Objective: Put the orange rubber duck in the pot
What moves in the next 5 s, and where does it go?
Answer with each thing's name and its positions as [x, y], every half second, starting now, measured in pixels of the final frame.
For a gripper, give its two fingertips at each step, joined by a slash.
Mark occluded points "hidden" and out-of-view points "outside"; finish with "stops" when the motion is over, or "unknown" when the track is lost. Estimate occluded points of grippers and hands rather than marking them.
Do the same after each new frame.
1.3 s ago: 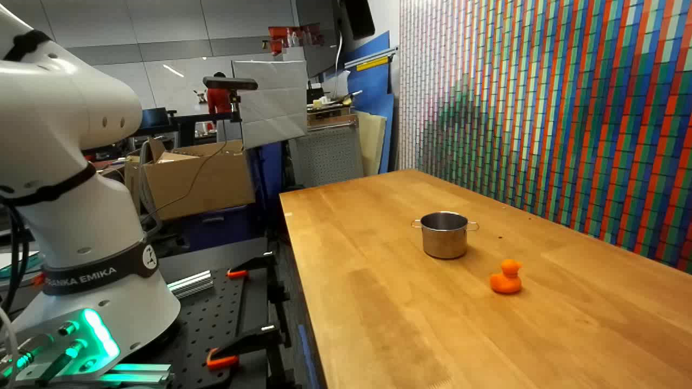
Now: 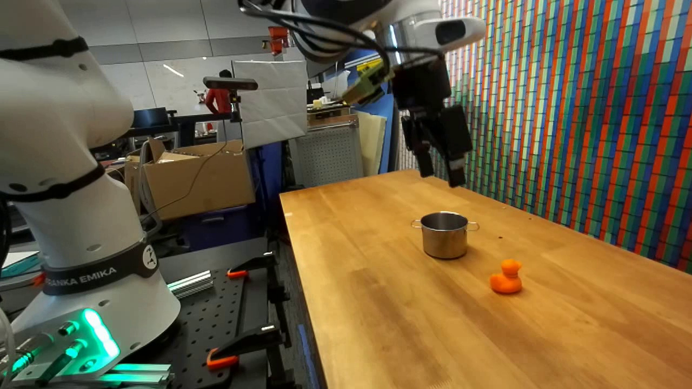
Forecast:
orange rubber duck: [506, 278] [506, 278] [506, 278] [501, 275] [498, 269] [484, 225] [459, 182] hidden hidden hidden hidden
gripper: [457, 183]/[428, 176] [499, 235]/[466, 218] [508, 273]/[477, 250] [505, 293]/[483, 275] [502, 291]/[487, 279] [487, 244]/[472, 234] [466, 190]/[453, 182] [429, 199]/[418, 189] [424, 226]/[404, 206] [458, 216]/[429, 197] [512, 175]/[469, 164]

